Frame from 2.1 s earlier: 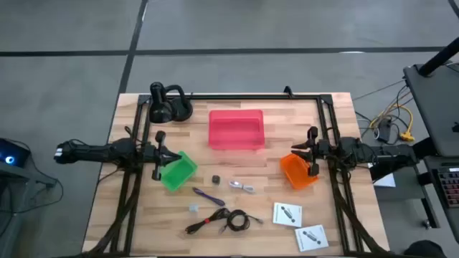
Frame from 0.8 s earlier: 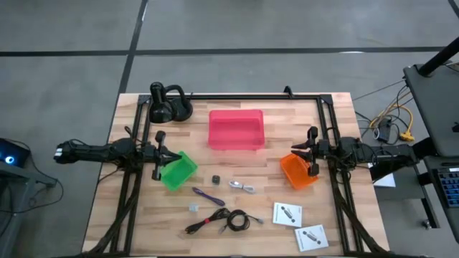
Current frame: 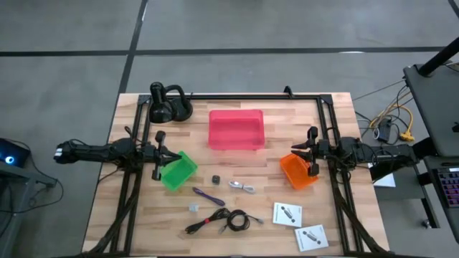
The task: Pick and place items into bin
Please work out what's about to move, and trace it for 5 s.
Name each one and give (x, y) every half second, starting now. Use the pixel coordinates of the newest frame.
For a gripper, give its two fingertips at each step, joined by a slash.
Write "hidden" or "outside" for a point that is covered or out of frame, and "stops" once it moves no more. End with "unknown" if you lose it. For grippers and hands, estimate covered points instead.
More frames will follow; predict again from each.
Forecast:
robot's left gripper: (181, 157)/(181, 157) (181, 157)/(181, 157) (181, 157)/(181, 157) (181, 157)/(181, 157) (181, 157)/(181, 157) (181, 157)/(181, 157) (181, 157)/(181, 157) (181, 157)/(181, 157) (179, 155)/(179, 155) (174, 148)/(174, 148) (181, 147)/(181, 151)
robot's right gripper: (290, 151)/(290, 148) (290, 151)/(290, 148) (290, 151)/(290, 148) (290, 151)/(290, 148) (290, 151)/(290, 148) (290, 151)/(290, 148) (290, 151)/(290, 148) (290, 151)/(290, 148) (292, 148)/(292, 145) (299, 142)/(299, 139) (294, 139)/(295, 134)

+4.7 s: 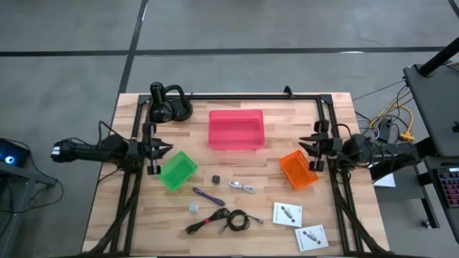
robot's left gripper: (173, 146)/(173, 146) (180, 144)/(181, 151) stops
robot's right gripper: (298, 142)/(299, 139) (287, 141)/(289, 132) (270, 150)/(270, 140) (256, 161)/(256, 152) (245, 173)/(245, 163) (240, 177)/(240, 169) (238, 188)/(239, 180) (243, 192)/(243, 183) stops

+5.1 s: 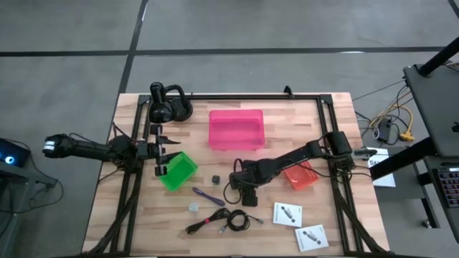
white bundled cable: hidden hidden hidden (237, 156) (239, 132) (243, 123) hidden hidden hidden hidden (247, 123)
robot's right gripper: (244, 192)/(245, 184) (245, 189)/(245, 188) (242, 183)/(242, 182) (239, 156)/(239, 155) (242, 134)/(242, 133) (244, 123)/(245, 122) (246, 120)/(246, 119) (249, 116)/(249, 115) stops

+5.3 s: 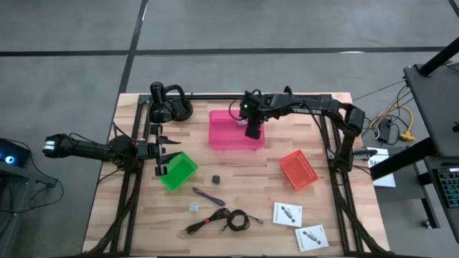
robot's right gripper: (249, 123)/(250, 120) (240, 144)/(241, 139) (239, 164)/(239, 158) (238, 179)/(240, 174) (231, 203)/(232, 198) (238, 215)/(238, 209) (241, 215)/(243, 204) (236, 217)/(237, 207) stops

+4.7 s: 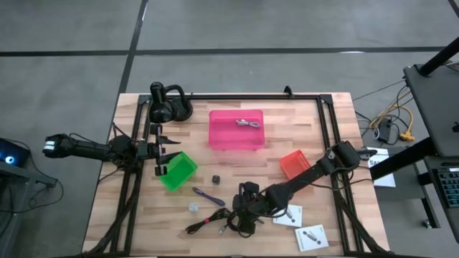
black coiled cable: (240, 221) (240, 221) (240, 221) (241, 223) (242, 224) (241, 225) (240, 225) (237, 214) (235, 192) (236, 163) (241, 135)
robot's right gripper: (237, 215)/(239, 205) (235, 217)/(237, 207) (238, 218)/(239, 209) (240, 215)/(240, 211) (240, 215)/(241, 214) (240, 216)/(240, 215) (238, 215)/(238, 214) (234, 203)/(234, 201) (232, 179)/(232, 178) (232, 154)/(232, 153) (239, 122)/(239, 121)

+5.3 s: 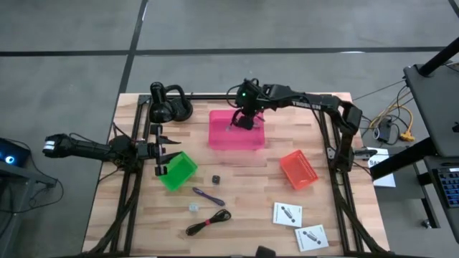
robot's right gripper: (243, 112)/(243, 111) (242, 111)/(243, 110) (242, 112)/(242, 111) (241, 114)/(241, 114) (242, 113)/(243, 112) (241, 114)/(243, 112) (236, 116)/(237, 113) (227, 127)/(227, 125) (245, 147)/(245, 144) (253, 146)/(253, 143) (254, 142)/(254, 139)

